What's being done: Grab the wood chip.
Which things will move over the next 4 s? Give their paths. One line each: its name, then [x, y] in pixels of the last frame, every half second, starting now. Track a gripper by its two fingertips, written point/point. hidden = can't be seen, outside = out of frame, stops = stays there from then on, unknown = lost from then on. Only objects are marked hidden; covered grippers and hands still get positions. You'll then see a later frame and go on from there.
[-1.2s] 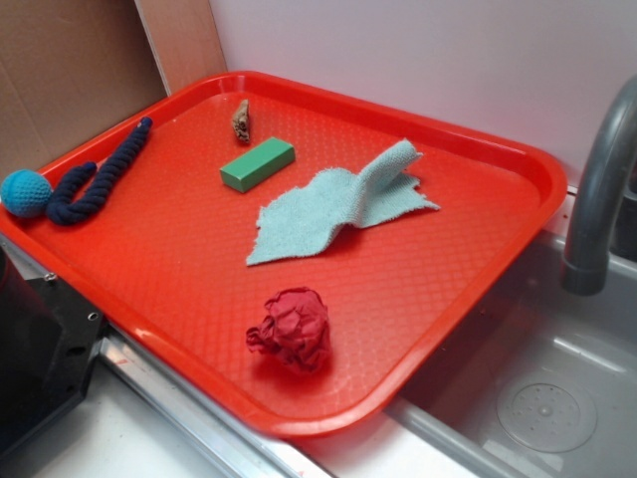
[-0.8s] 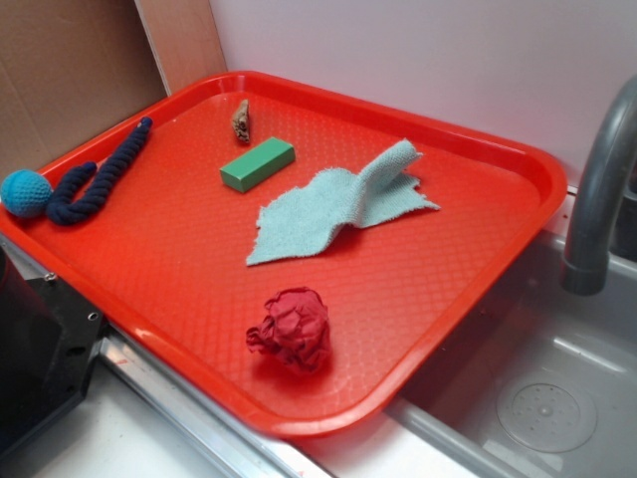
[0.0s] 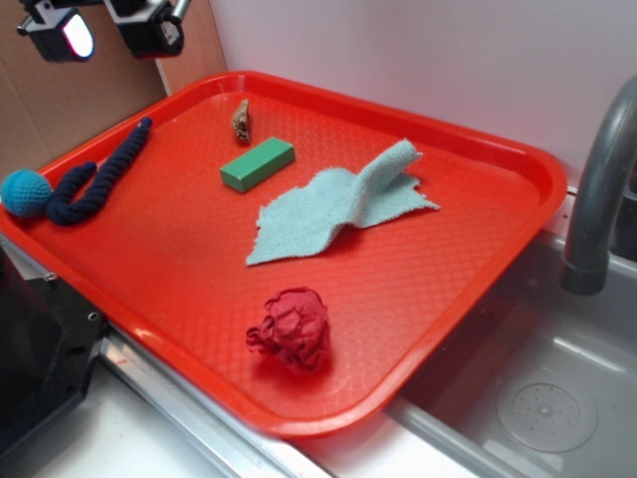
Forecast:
brown wood chip: [241, 121] [241, 121] [241, 121] [242, 120] [243, 119] [216, 105] [174, 89] [153, 62] [151, 38]
robot's right gripper: [93, 60]/[165, 55] [144, 88]/[214, 87] [208, 107]/[272, 109] [225, 127]/[288, 130] [213, 132]/[266, 133] [204, 121]/[234, 121] [160, 94]/[186, 105] [134, 79]/[157, 94] [139, 38]/[162, 48]

